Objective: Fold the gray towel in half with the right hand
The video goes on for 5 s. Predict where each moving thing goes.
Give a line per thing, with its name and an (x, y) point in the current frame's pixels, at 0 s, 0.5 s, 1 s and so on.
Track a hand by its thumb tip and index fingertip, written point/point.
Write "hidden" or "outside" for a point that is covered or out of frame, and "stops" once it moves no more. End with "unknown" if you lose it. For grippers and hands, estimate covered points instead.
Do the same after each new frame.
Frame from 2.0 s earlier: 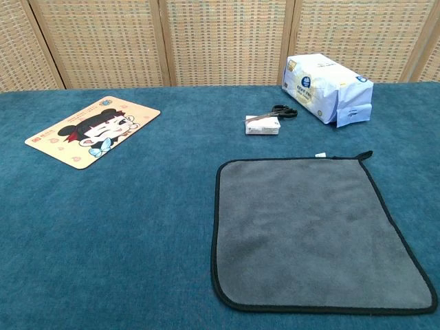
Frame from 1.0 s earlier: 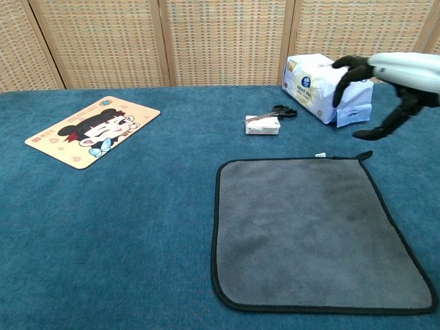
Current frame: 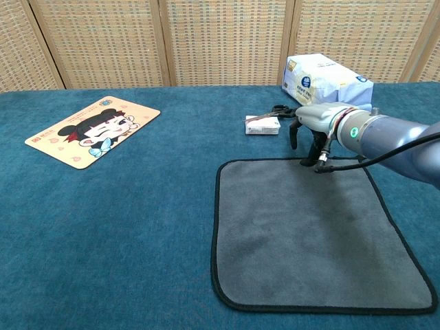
gray and green towel: (313, 238) (313, 238) (313, 238) (313, 238) (313, 239) (316, 250) (318, 258) (319, 260) (320, 263) stops
five-fingered robot hand: (301, 163)/(294, 148) (298, 166)/(294, 159) (298, 169)/(296, 162) (301, 173)/(299, 165) (305, 184)/(304, 175) (317, 214)/(314, 205) (326, 246)/(321, 238) (331, 256)/(327, 247) (340, 273)/(335, 264) (344, 281)/(340, 272) (349, 289)/(283, 217)

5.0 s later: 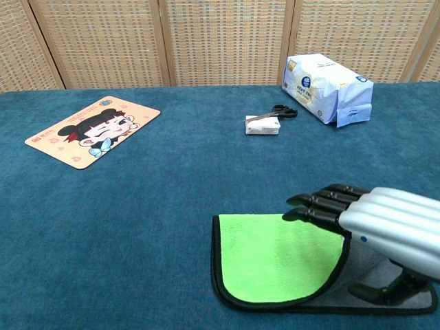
five-fingered robot hand: (349, 289)/(283, 217) (348, 216)/(309, 180) (363, 204)/(337, 182) (382, 217)/(360, 199) (393, 230)/(373, 213) (389, 235)/(372, 219) (383, 235)/(372, 220) (380, 231)/(374, 219) (382, 233)/(375, 221) (395, 242)/(385, 226) (420, 255)/(415, 237)

